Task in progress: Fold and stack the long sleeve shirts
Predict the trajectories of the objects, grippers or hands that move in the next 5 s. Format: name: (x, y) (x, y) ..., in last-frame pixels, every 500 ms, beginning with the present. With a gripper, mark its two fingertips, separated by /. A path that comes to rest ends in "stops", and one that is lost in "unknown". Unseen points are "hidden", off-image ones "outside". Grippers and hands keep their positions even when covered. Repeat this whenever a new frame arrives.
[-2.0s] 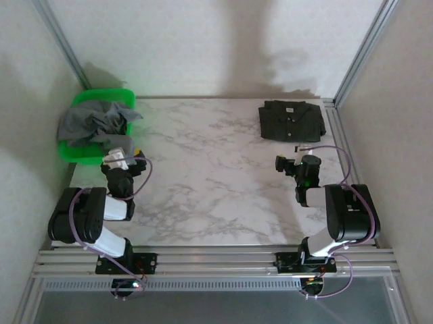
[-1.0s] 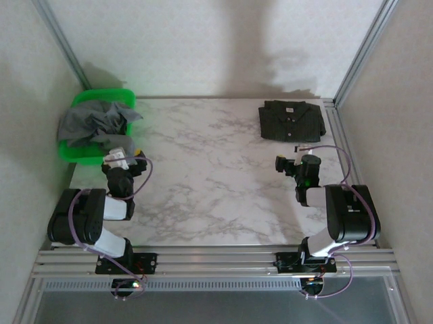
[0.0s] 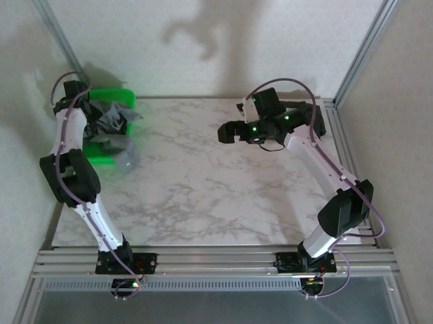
grey long sleeve shirt: (100, 127) (100, 127) (100, 127) (100, 127) (100, 127) (101, 126) (102, 126) (135, 92) (173, 84) (204, 125) (214, 145)
robot's left gripper: (74, 135)/(91, 118) (85, 133)/(91, 121) (82, 43)/(82, 43) outside (79, 135)/(91, 115) (78, 119)/(86, 98) (84, 108)/(84, 108) outside outside (211, 62)/(211, 62) (158, 108)/(172, 96)
robot's right gripper: (221, 138)/(241, 138) (225, 153)/(245, 154) (225, 150)/(245, 150) (220, 139)/(240, 140) (219, 156)/(238, 159) (219, 160)/(237, 164) (217, 154)/(235, 157) (223, 140)/(243, 141) (240, 132)/(260, 136) (245, 142)/(265, 145) (259, 176)/(283, 180)

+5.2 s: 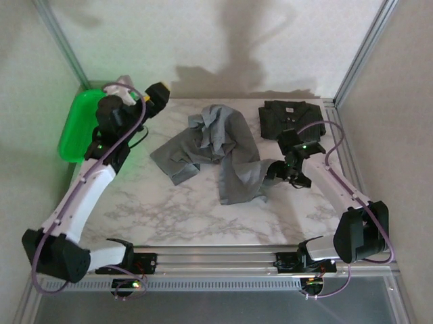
grey long sleeve shirt: (218, 153) (222, 154) (225, 155) (225, 153) (221, 150) (223, 133) (258, 76) (264, 108) (243, 138) (222, 158) (220, 157)
robot's left gripper: (151, 99)/(166, 87) (179, 164)/(190, 153) (187, 158)/(190, 154) (185, 143)/(186, 143) (174, 129)/(174, 128) (154, 92)/(154, 92) outside outside (93, 51)/(109, 43) (194, 149)/(216, 140) (207, 221)/(227, 212)
robot's right gripper: (274, 177)/(299, 183) (256, 124)/(280, 130) (229, 114)/(249, 115) (204, 118)/(223, 120) (218, 117)/(224, 117) (232, 100)/(232, 100) (318, 32)/(318, 32) (301, 38)/(301, 38) (208, 113)/(221, 119) (293, 136)/(313, 151) (284, 165)/(300, 175)

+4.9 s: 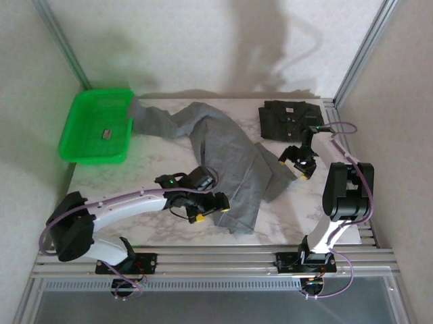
grey long sleeve shirt: (220, 157) (220, 157) (219, 157) (211, 151) (204, 149) (205, 156) (206, 165) (207, 170) (201, 175) (193, 183) (186, 190)
robot's left gripper: (206, 217)/(226, 209) (211, 224)/(227, 217) (214, 218)/(214, 218) (183, 176)/(184, 176) (135, 162)/(135, 162) (131, 196)/(135, 192) (123, 194)/(142, 174) (154, 176)/(162, 168) (164, 189)/(166, 187) (164, 194)/(166, 192) (152, 194)/(155, 189)
robot's right gripper: (284, 164)/(301, 175) (280, 169)/(293, 177) (279, 162)/(292, 167) (278, 161)/(279, 161) (314, 113)/(314, 113) (333, 151)/(333, 151) (293, 140)/(311, 151) (240, 117)/(253, 120) (221, 139)/(226, 140) (205, 142)/(205, 142) (178, 201)/(184, 197)

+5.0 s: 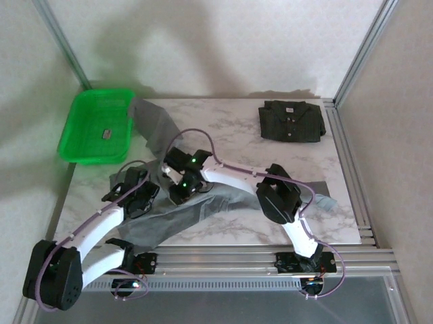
grey long sleeve shirt: (186, 190) (186, 190) (186, 190) (186, 190) (190, 187) (200, 180) (208, 170) (215, 157) stops
robot's left gripper: (152, 194)/(155, 189) (147, 199)/(152, 189) (136, 210)/(142, 199) (131, 216)/(138, 205) (132, 211)/(139, 200) (135, 199)/(142, 189) (135, 187)/(142, 178) (139, 172)/(149, 158) (147, 143)/(163, 125) (147, 186)/(161, 172) (150, 168)/(168, 153)
robot's right gripper: (178, 201)/(183, 196) (195, 163)/(210, 157) (189, 178)/(199, 175) (184, 176)/(193, 172) (192, 178)/(192, 178) (234, 148)/(234, 148) (264, 138)/(264, 138) (281, 122)/(288, 125) (288, 129)/(306, 138) (261, 175)/(267, 177) (292, 185)/(299, 189)

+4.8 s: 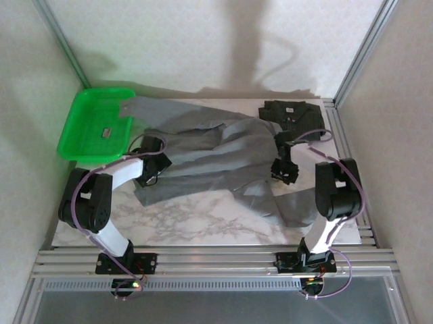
robot's left gripper: (147, 178)/(163, 164) (167, 131)/(184, 118) (190, 142)/(192, 141) (191, 133)/(192, 133) (180, 122)/(196, 111) (160, 168)/(176, 155) (154, 172)/(168, 158) (158, 138)/(174, 121) (186, 151)/(205, 139) (186, 158)/(205, 145) (185, 158)/(204, 145)
robot's right gripper: (278, 179)/(283, 182) (274, 168)/(284, 173) (240, 185)/(243, 186) (250, 201)/(252, 202) (244, 161)/(252, 163) (261, 152)/(268, 155) (269, 148)/(277, 152) (284, 131)/(302, 143) (304, 210)/(318, 226) (299, 220)/(309, 234) (298, 216)/(298, 216)

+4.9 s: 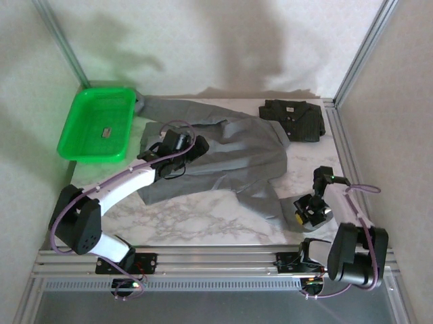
grey long sleeve shirt: (219, 156) (219, 156) (219, 156) (219, 156) (217, 154) (212, 150) (211, 149) stops
robot's left gripper: (185, 157)/(204, 145) (189, 159)/(208, 148) (191, 161)/(210, 149) (192, 161)/(211, 150) (191, 161)/(211, 150) (190, 167)/(209, 156) (183, 182)/(202, 172) (182, 179)/(202, 168) (188, 167)/(208, 156) (189, 166)/(208, 155) (183, 169)/(202, 158)
robot's right gripper: (299, 220)/(299, 220) (289, 205)/(295, 215) (284, 224)/(291, 237) (285, 221)/(287, 224) (285, 207)/(285, 207) (267, 164)/(267, 164) (249, 150)/(249, 150) (228, 143)/(242, 152) (264, 171)/(285, 178) (260, 185)/(278, 187) (261, 183)/(266, 183)

